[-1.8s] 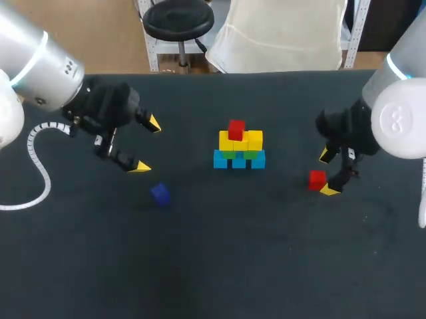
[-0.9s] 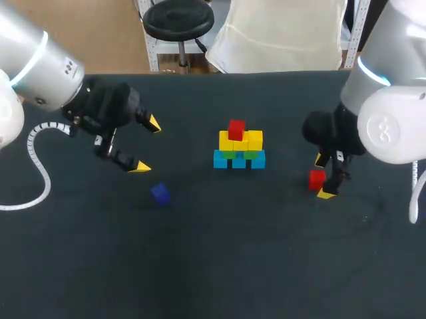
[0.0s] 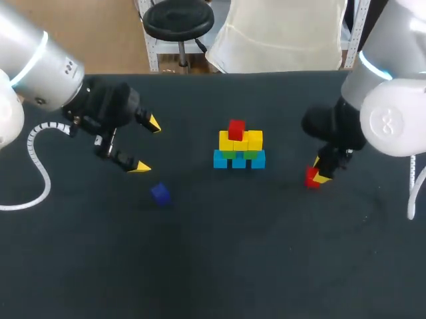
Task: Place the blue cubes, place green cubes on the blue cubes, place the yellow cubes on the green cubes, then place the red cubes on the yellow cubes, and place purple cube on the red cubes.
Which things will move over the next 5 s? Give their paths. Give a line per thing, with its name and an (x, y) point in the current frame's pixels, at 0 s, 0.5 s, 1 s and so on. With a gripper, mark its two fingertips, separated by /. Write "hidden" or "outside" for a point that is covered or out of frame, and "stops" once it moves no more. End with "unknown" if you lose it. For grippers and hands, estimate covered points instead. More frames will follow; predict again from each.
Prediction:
red cube: (313, 177) (319, 145) (309, 120) (288, 116) (271, 122) (257, 126) (251, 127) (250, 129) (249, 130) stops
robot's right gripper: (319, 180)/(319, 171) (327, 149)/(326, 139) (316, 122)/(314, 113) (294, 117)/(292, 108) (271, 124)/(269, 116) (262, 126)/(260, 118) (255, 128)/(253, 121) (256, 130)/(254, 122) (254, 131)/(252, 123) (253, 131)/(252, 123) (253, 135)/(250, 119)

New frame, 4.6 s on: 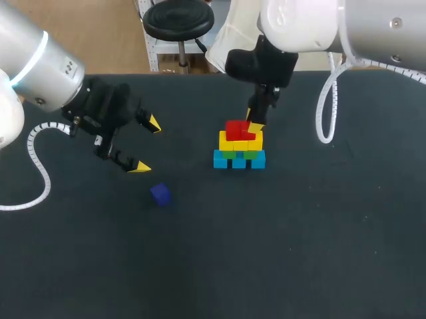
robot's right gripper: (253, 131)/(251, 123) (253, 137)/(250, 117) (267, 135)/(264, 111) (271, 137)/(270, 130) (266, 135)/(266, 135) (262, 132)/(262, 132) (260, 130)/(260, 130) (266, 115)/(266, 115) (311, 107)/(310, 89) (354, 119)/(348, 92) (356, 124)/(350, 98)

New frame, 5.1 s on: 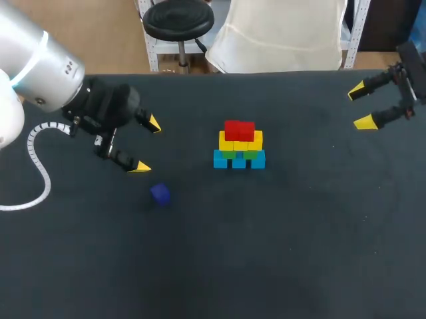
purple cube: (160, 195) (160, 195) (160, 195) (160, 195) (160, 195) (160, 195) (161, 194) (167, 188) (187, 160) (215, 128) (239, 118)
robot's left gripper: (157, 131)/(148, 167) (153, 145)/(128, 180) (157, 144)/(129, 176) (181, 164)/(147, 189) (183, 177)/(152, 201) (173, 182)/(142, 206) (169, 185)/(145, 202) (169, 182)/(158, 190) (180, 154)/(172, 164) (215, 114)/(209, 124) (239, 107)/(235, 116)

